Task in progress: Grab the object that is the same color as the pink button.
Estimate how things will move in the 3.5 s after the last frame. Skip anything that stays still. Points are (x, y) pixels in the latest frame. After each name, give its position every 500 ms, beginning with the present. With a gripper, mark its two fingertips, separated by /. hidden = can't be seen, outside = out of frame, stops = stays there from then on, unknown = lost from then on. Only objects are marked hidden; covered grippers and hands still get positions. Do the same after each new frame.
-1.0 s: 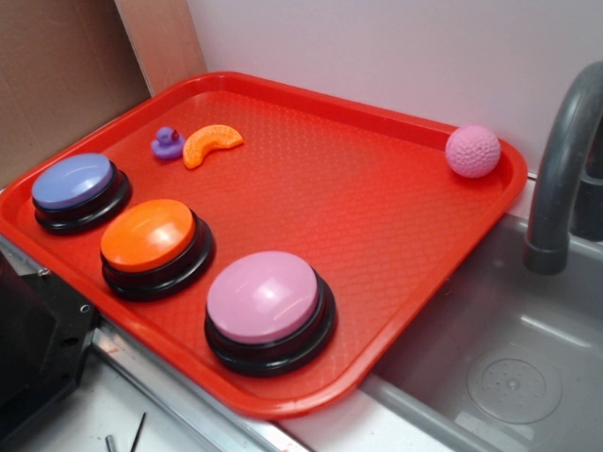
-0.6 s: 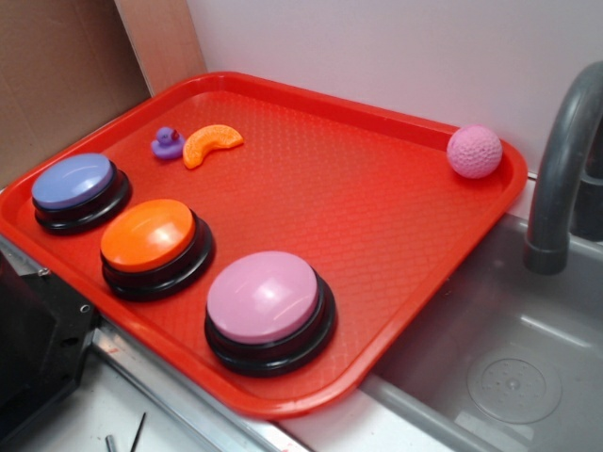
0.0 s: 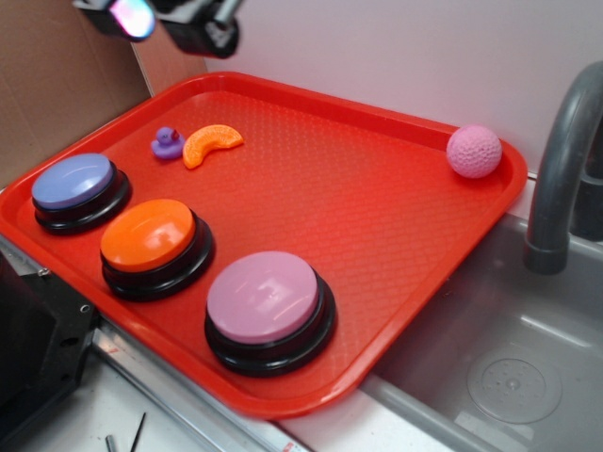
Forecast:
pink golf ball: (474, 152) (474, 152) (474, 152) (475, 153) (475, 155) (460, 141) (374, 57) hidden
black robot gripper: (124, 29)/(195, 44) (274, 75)/(344, 87) (375, 111)/(449, 126) (409, 130)/(478, 148) (434, 146)/(493, 163) (428, 137)/(470, 148) (339, 49)/(386, 54) outside

